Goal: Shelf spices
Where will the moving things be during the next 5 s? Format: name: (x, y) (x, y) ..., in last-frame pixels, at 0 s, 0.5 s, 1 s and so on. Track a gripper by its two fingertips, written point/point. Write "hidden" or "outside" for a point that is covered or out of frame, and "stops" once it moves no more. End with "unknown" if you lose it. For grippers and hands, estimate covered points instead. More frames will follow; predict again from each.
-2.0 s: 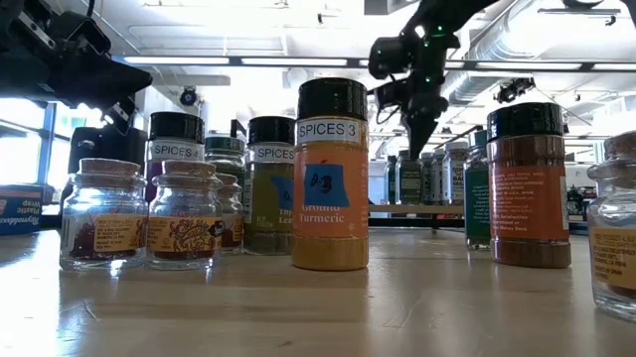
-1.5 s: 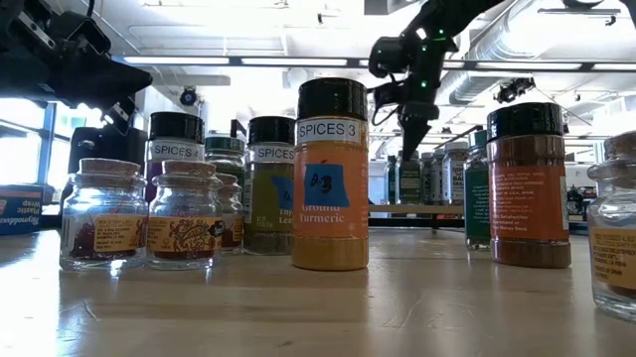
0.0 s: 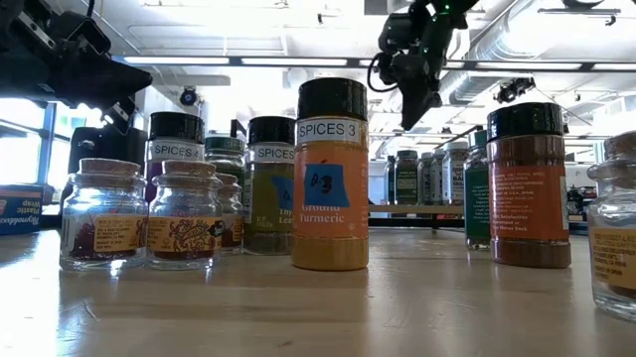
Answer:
robot's right gripper: (404, 127)/(406, 129) (399, 137)/(404, 140) (400, 149)/(404, 152) (402, 149)/(401, 151) (402, 151)/(399, 151) (402, 151)/(399, 150) (403, 116)/(401, 120) (462, 45)/(438, 69) (515, 80)/(456, 113) (533, 139)/(474, 158) (513, 146)/(484, 155)

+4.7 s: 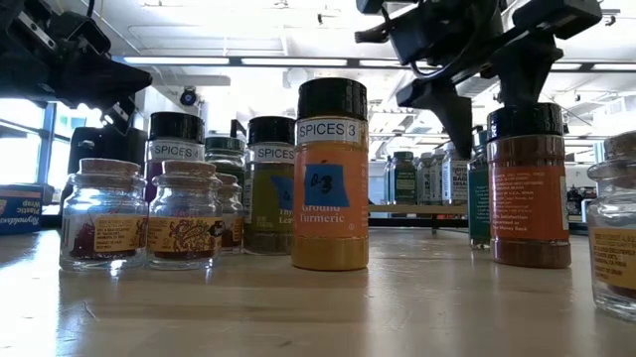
green-lidded spice jar with green label: (495, 190) (483, 191) (471, 191) (461, 191) (456, 191) (444, 190) (429, 173) (402, 144) (424, 171) (418, 174) (417, 175)
robot's right gripper: (518, 143)/(470, 157) (488, 126)/(470, 134) (458, 101)/(443, 112) (493, 130)/(446, 144) (477, 155)/(427, 161) (465, 155)/(422, 161) (441, 140)/(420, 149) (401, 108)/(405, 115) (421, 142)/(427, 145) (411, 145)/(419, 148) (407, 146)/(416, 148)

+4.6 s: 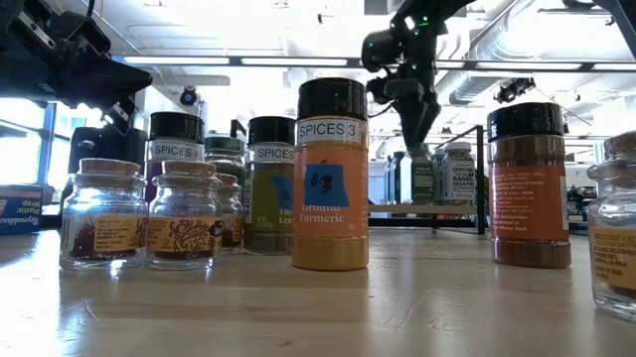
robot's right gripper: (409, 145)/(416, 148) (404, 146)/(414, 148) (407, 125)/(418, 126) (421, 126)/(422, 127) (417, 143)/(417, 143) (406, 144)/(406, 144) (416, 137)/(416, 137) (418, 139)/(418, 139) (427, 150)/(427, 150) (425, 147)/(425, 147) (327, 50)/(327, 50)

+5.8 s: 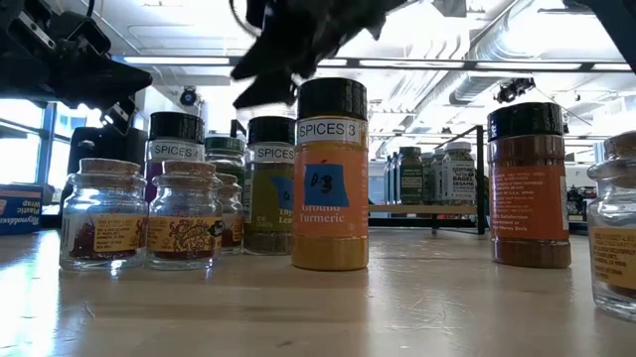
green-lidded herb jar with olive label: (224, 190) (224, 190) (226, 188) (234, 125) (373, 90) (401, 138) (414, 164) (415, 169) (417, 171) stops
robot's right gripper: (235, 77)/(235, 105) (224, 141)/(224, 155) (205, 153)/(208, 166) (214, 97)/(222, 109) (347, 70)/(346, 82) (396, 116)/(394, 121) (399, 143)/(396, 145) (400, 144)/(397, 147) (402, 147)/(400, 148) (406, 149)/(404, 151) (408, 150)/(405, 151)

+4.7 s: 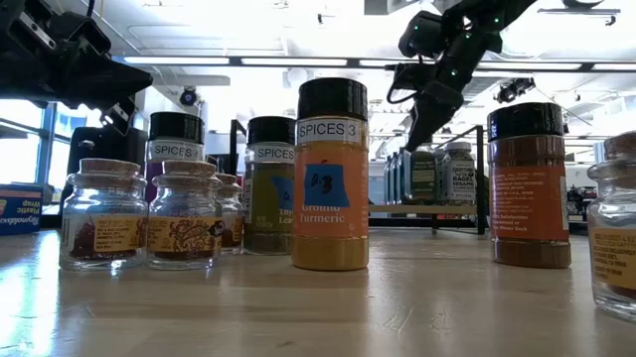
robot's right gripper: (407, 150)/(405, 151) (406, 151)/(404, 150) (402, 146)/(398, 142) (411, 121)/(403, 119) (418, 144)/(415, 146) (419, 167)/(418, 167) (426, 169)/(426, 169) (409, 152)/(409, 152) (420, 170)/(420, 170) (424, 139)/(424, 140) (388, 35)/(388, 37)

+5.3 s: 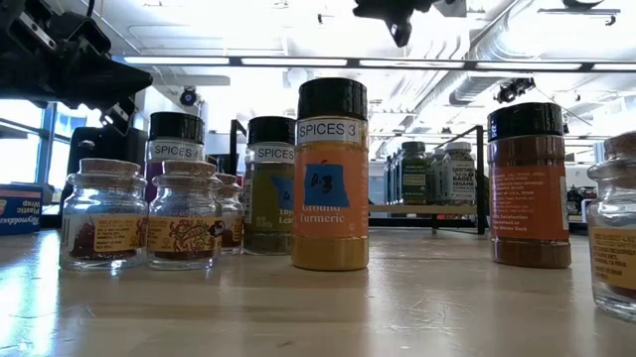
black-lidded jar of red-brown spice: (529, 185) (529, 185) (529, 185) (530, 185) (497, 182) (433, 175) (378, 171) (376, 182) (373, 192) stops
robot's left gripper: (153, 80)/(153, 80) (153, 80)/(153, 80) (153, 80)/(153, 80) (154, 80)/(154, 80) (154, 79)/(154, 79) (156, 71)/(156, 71) (164, 60)/(164, 60) (174, 75)/(174, 75) (165, 49)/(165, 49) (247, 16)/(247, 15) (383, 56)/(385, 30)
robot's right gripper: (354, 2)/(353, 11) outside/(389, 23) (552, 19)/(521, 71) (548, 84)/(517, 119) (527, 108)/(494, 131) (504, 164)/(484, 173) (374, 157)/(372, 162) (341, 148)/(346, 158) (377, 54)/(383, 73) (416, 5)/(428, 23) outside/(440, 15)

